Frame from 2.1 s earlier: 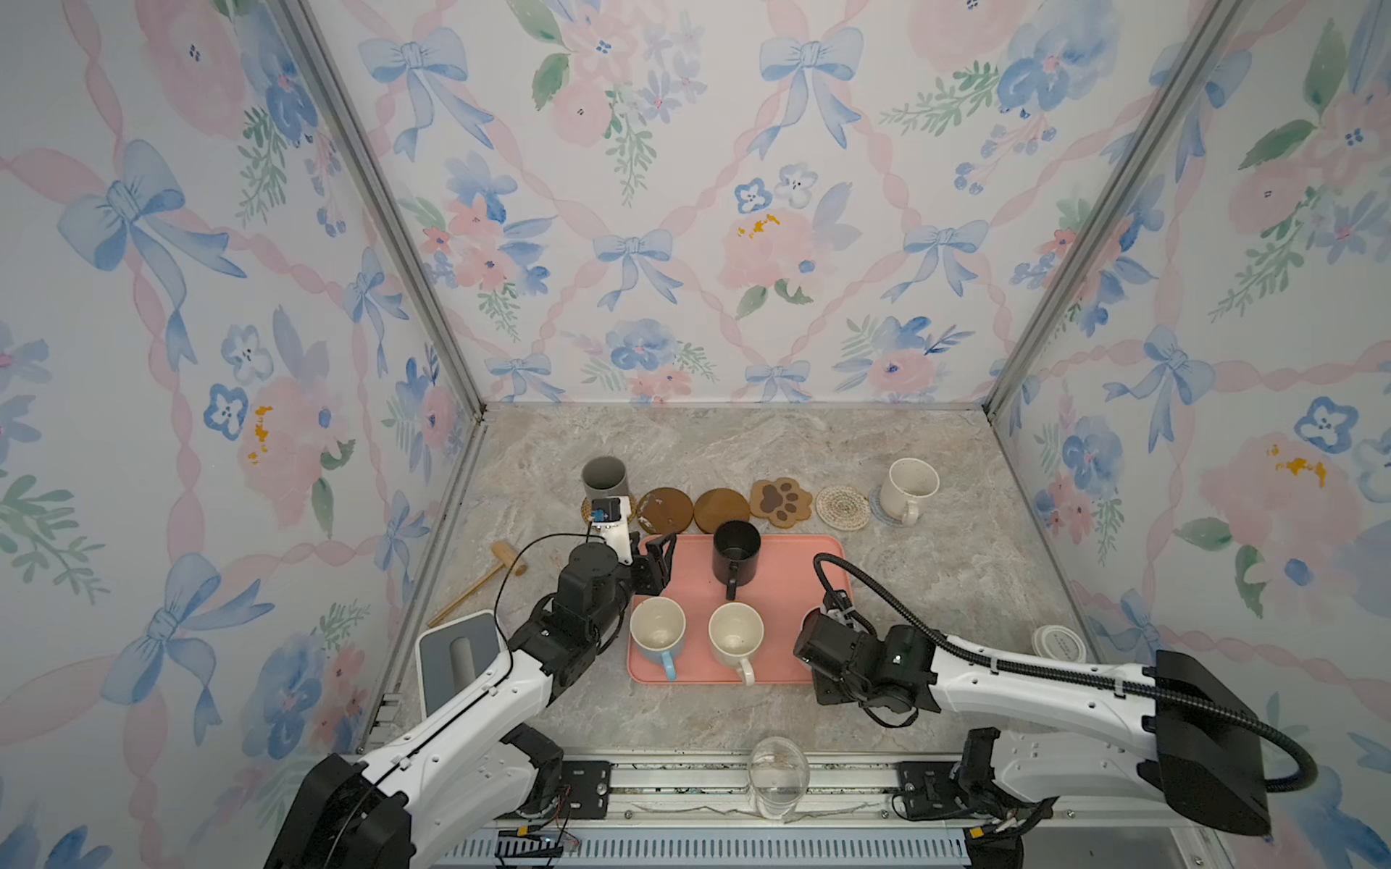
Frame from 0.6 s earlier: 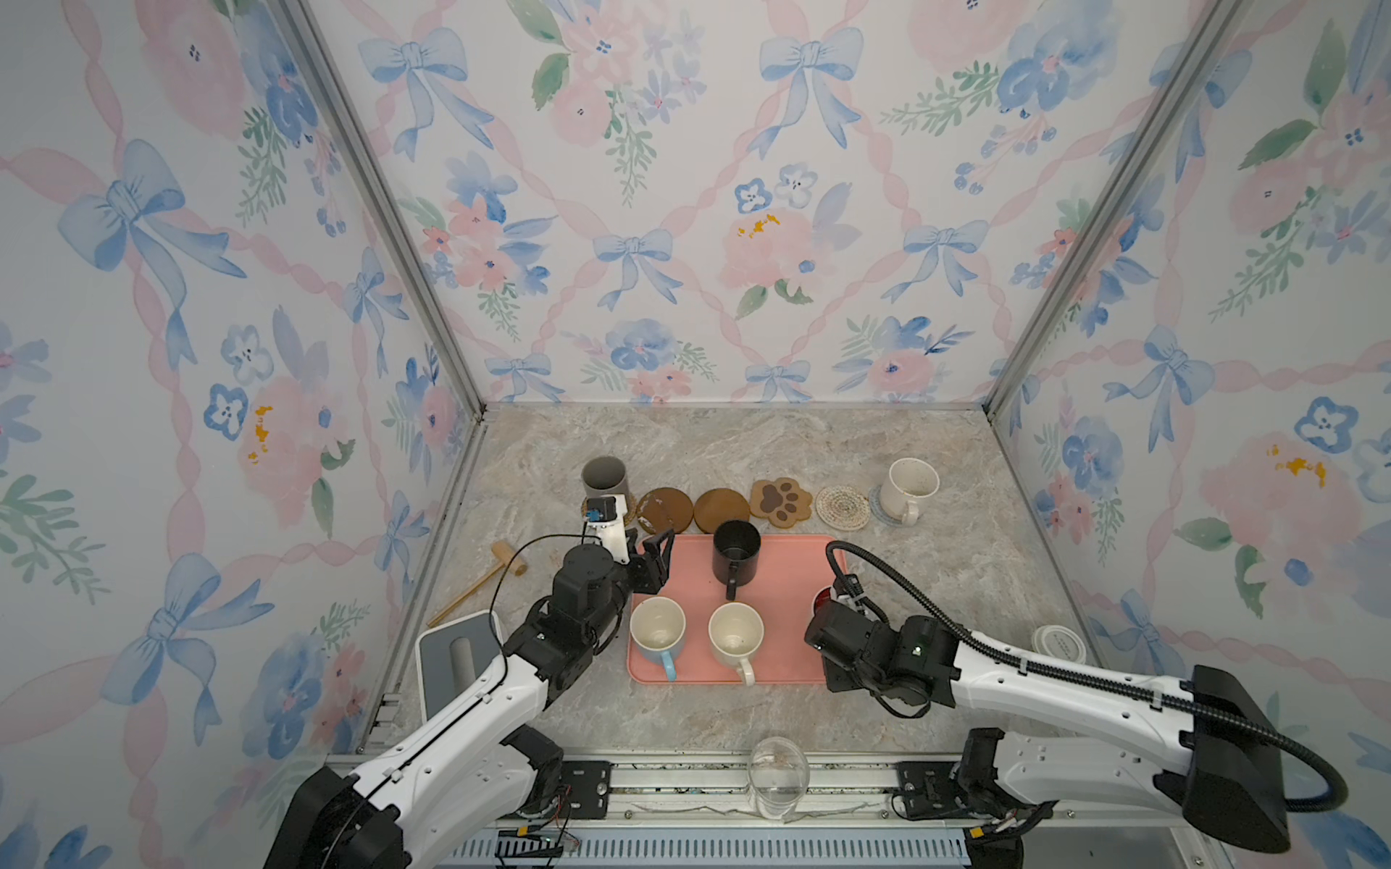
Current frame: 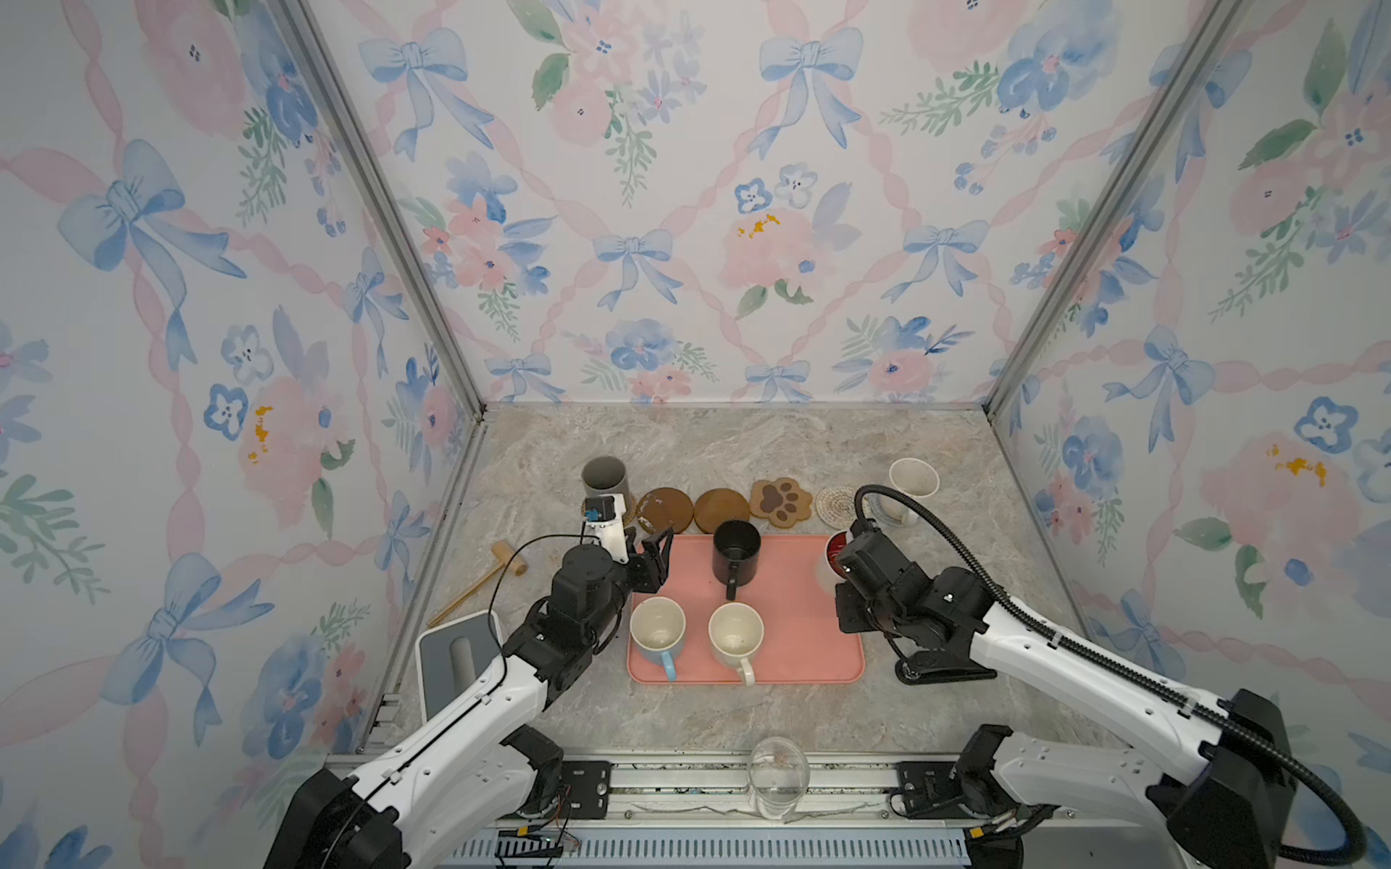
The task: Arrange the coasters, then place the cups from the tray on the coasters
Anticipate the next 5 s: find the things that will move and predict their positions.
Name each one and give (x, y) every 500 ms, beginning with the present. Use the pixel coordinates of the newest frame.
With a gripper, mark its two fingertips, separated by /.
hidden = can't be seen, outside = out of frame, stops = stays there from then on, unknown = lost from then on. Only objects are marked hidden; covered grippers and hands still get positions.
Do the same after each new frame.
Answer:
white mug with red interior: (843, 563) (847, 526) (851, 498) stops
robot's right gripper: (845, 599)/(853, 598) (848, 558)/(856, 557) (848, 531)/(855, 530) (848, 517)/(855, 517) stops

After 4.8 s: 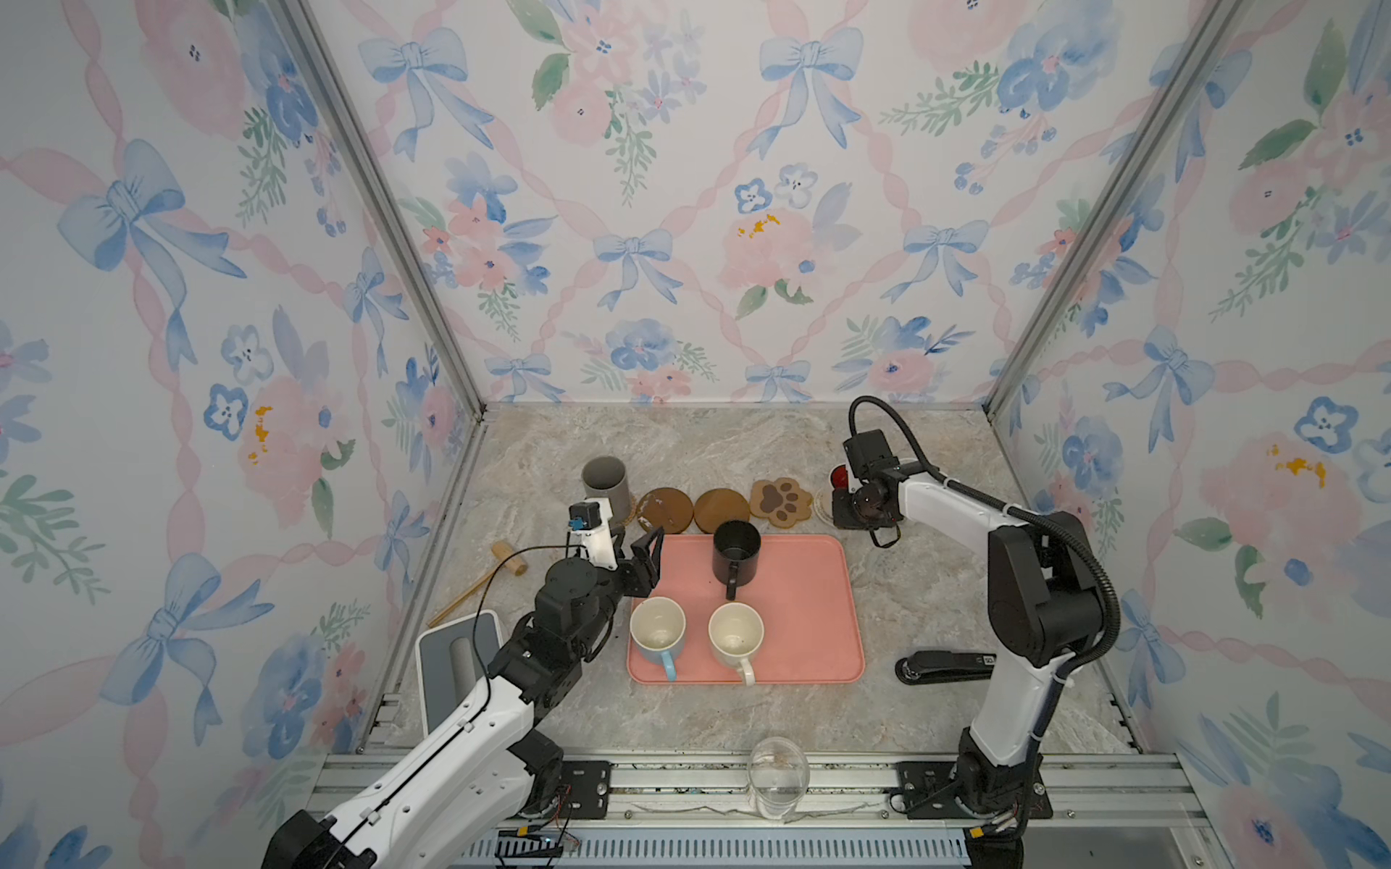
robot's left gripper: (626, 529)/(659, 530) (626, 529)/(659, 530) (626, 529)/(659, 530) (624, 527)/(657, 529) (625, 538)/(655, 539) (617, 561)/(646, 563) (640, 612)/(663, 615) (651, 651)/(673, 654) (647, 661)/(670, 662) stops
robot's right gripper: (844, 517)/(851, 517) (837, 521)/(859, 522) (840, 514)/(875, 515) (827, 513)/(867, 511) (795, 515)/(838, 512) (770, 502)/(813, 502) (772, 507)/(816, 507) (766, 512)/(810, 511) (747, 521)/(789, 520) (744, 522)/(785, 521) (751, 511)/(794, 511)

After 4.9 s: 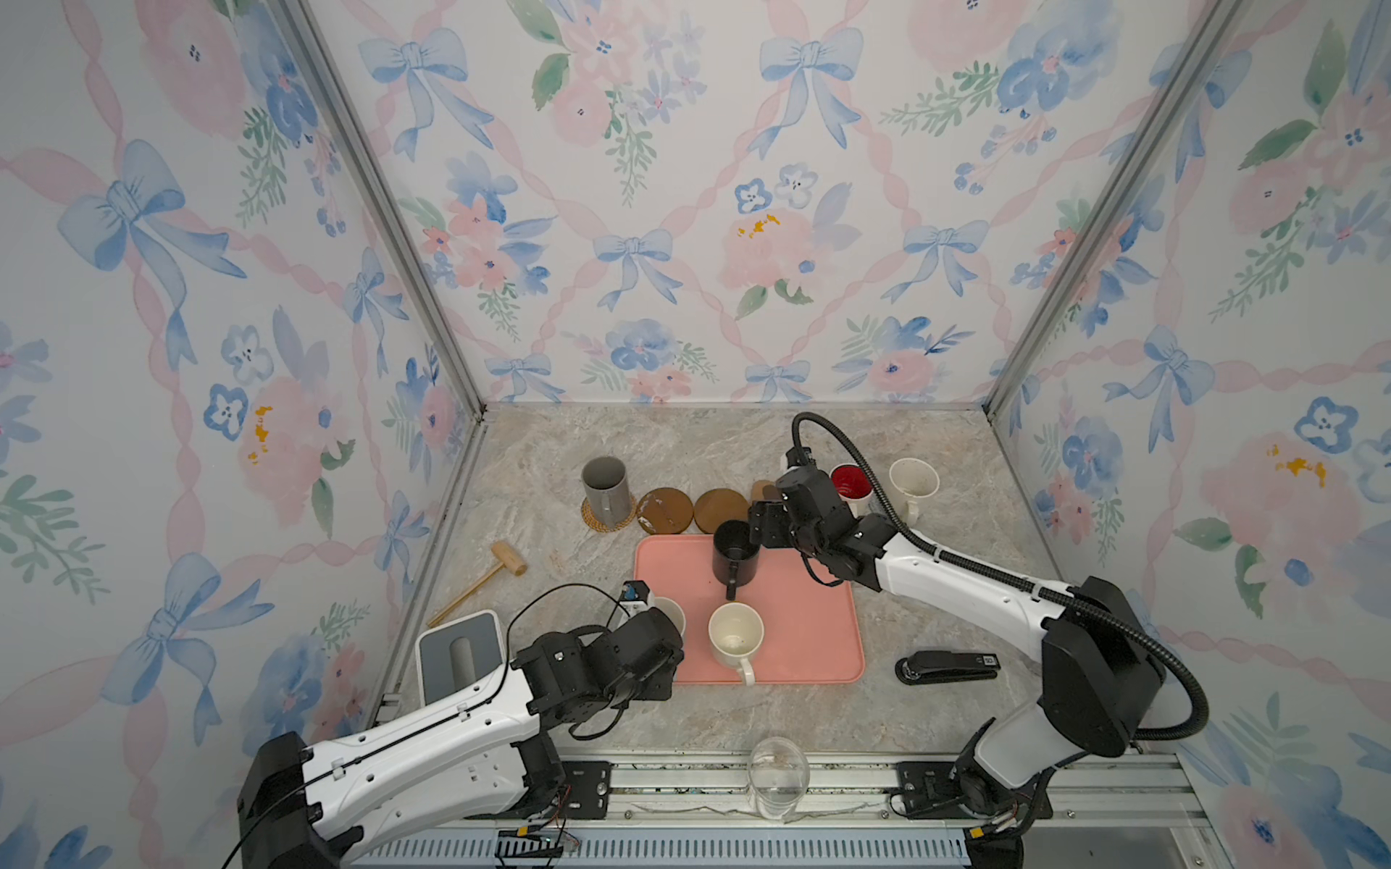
light blue mug: (658, 632) (658, 632) (658, 632) (657, 632) (655, 631) (654, 629) (654, 627) (658, 615) (656, 580) (649, 541) (656, 515)
robot's left gripper: (646, 667)/(671, 666) (649, 668)/(675, 666) (643, 673)/(666, 670) (640, 670)/(660, 668) (645, 667)/(661, 665) (645, 665)/(658, 665) (649, 662)/(652, 662) (651, 656)/(655, 656) (655, 620)/(659, 620) (640, 573)/(644, 572) (652, 548)/(655, 549)

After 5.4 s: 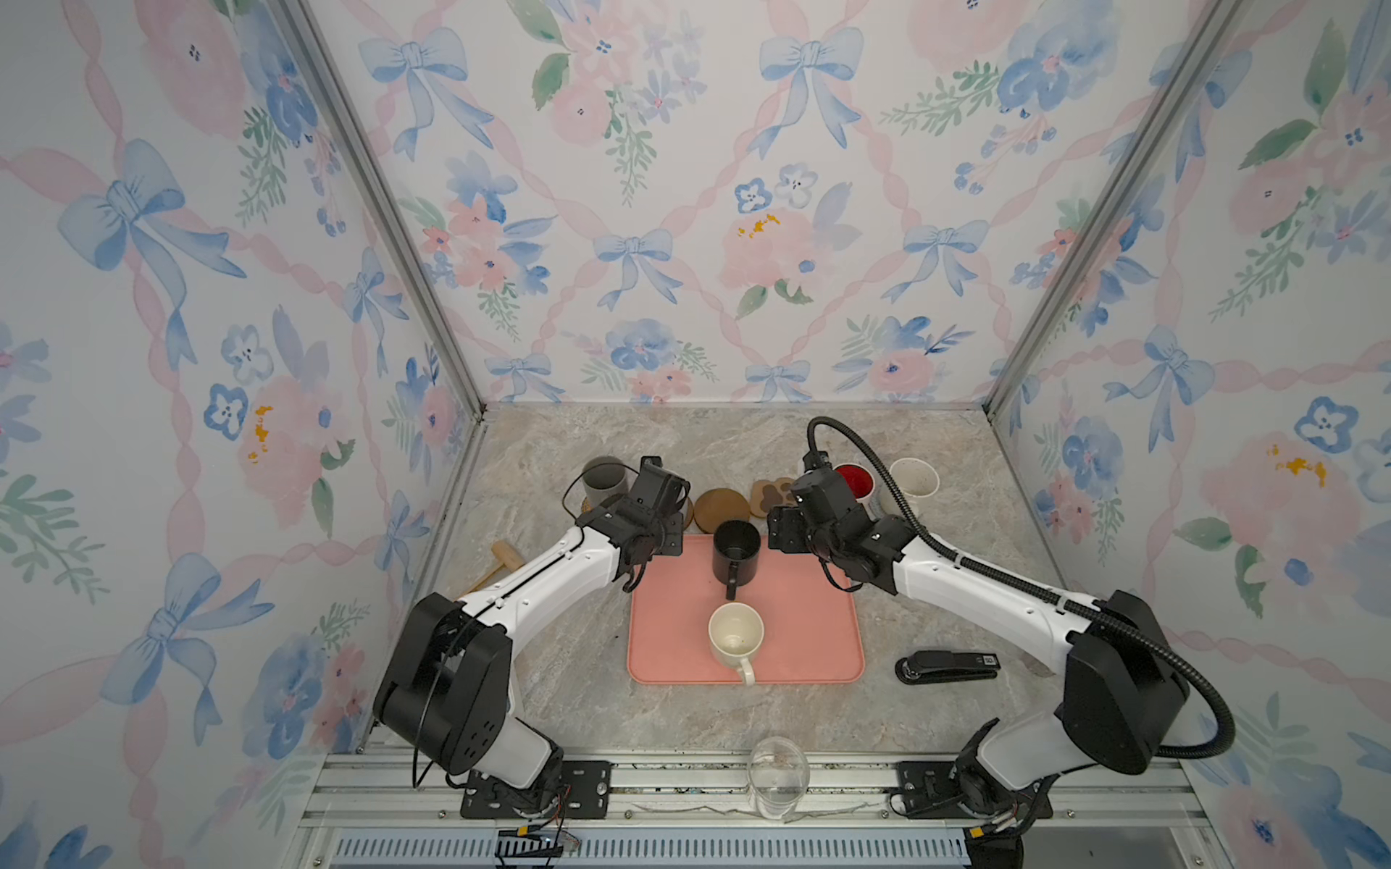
robot's left gripper: (658, 529)/(661, 529) (661, 524)/(664, 524) (664, 512)/(667, 512) (659, 516)/(662, 516) (657, 516)/(660, 516) (654, 518)/(657, 518) (655, 519)/(658, 519) (654, 517)/(662, 517) (651, 513)/(666, 515) (636, 493)/(658, 493) (607, 509)/(631, 506)

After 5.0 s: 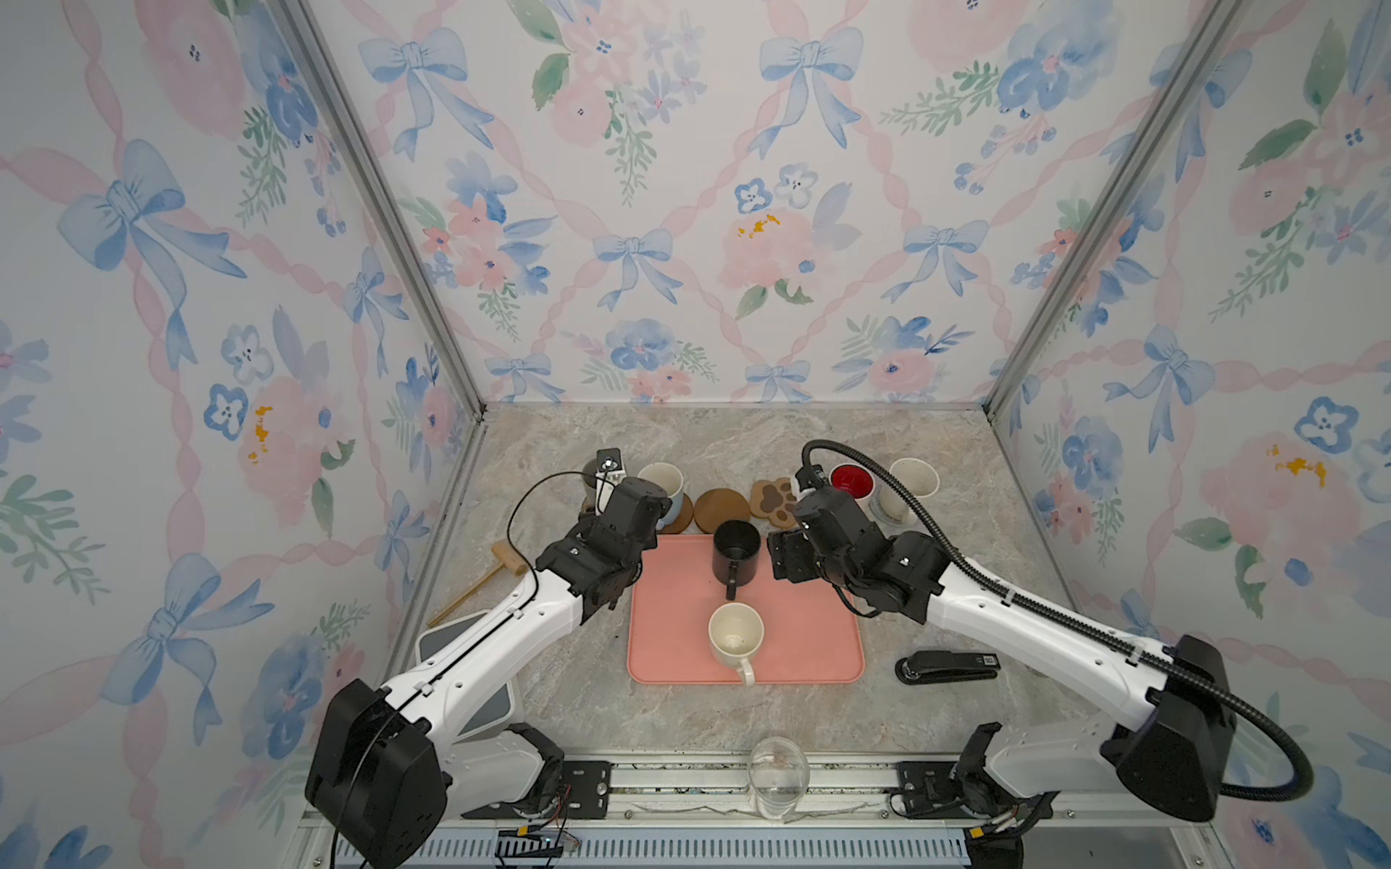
cream mug: (737, 637) (737, 637) (737, 637) (737, 637) (737, 637) (737, 637) (735, 635) (745, 627) (774, 601) (806, 569) (807, 521)
robot's left gripper: (607, 509)/(631, 506) (602, 544)/(625, 540) stops
robot's right gripper: (768, 544)/(815, 533) (767, 615)/(813, 591) (741, 667)/(783, 639) (732, 680)/(767, 659) (734, 678)/(757, 665) (737, 675)/(751, 667) (741, 673)/(746, 669) (756, 666)/(762, 663) (786, 643)/(792, 640) (817, 603)/(824, 601) (811, 552)/(818, 550)

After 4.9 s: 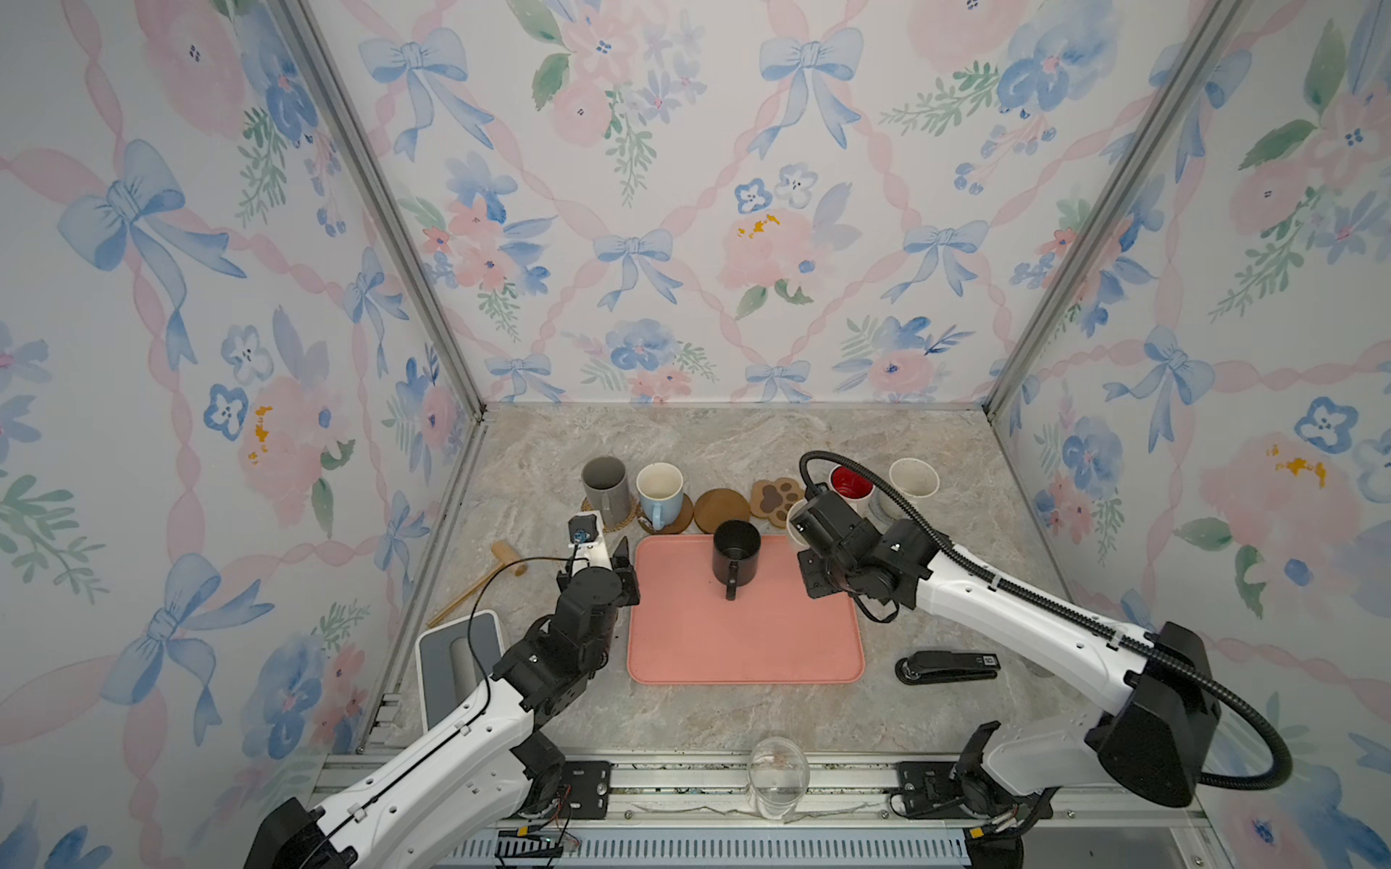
cream mug: (811, 528) (793, 495) (787, 484) stops
robot's left gripper: (598, 543)/(623, 541) (598, 542)/(623, 540) (597, 542)/(622, 539) (599, 542)/(624, 540) (600, 540)/(626, 539) (600, 540)/(626, 539) (600, 540)/(626, 539) (603, 541)/(628, 539) (622, 536)/(646, 536) (677, 539)/(700, 543) (705, 562)/(729, 568)
robot's right gripper: (817, 563)/(823, 561) (799, 526)/(805, 525) (793, 511)/(798, 510) (790, 508)/(795, 507) (789, 508)/(794, 507) (788, 506)/(793, 505) (782, 505)/(797, 502) (784, 501)/(813, 497) (798, 518)/(837, 513) (810, 522)/(854, 519) (814, 525)/(861, 522)

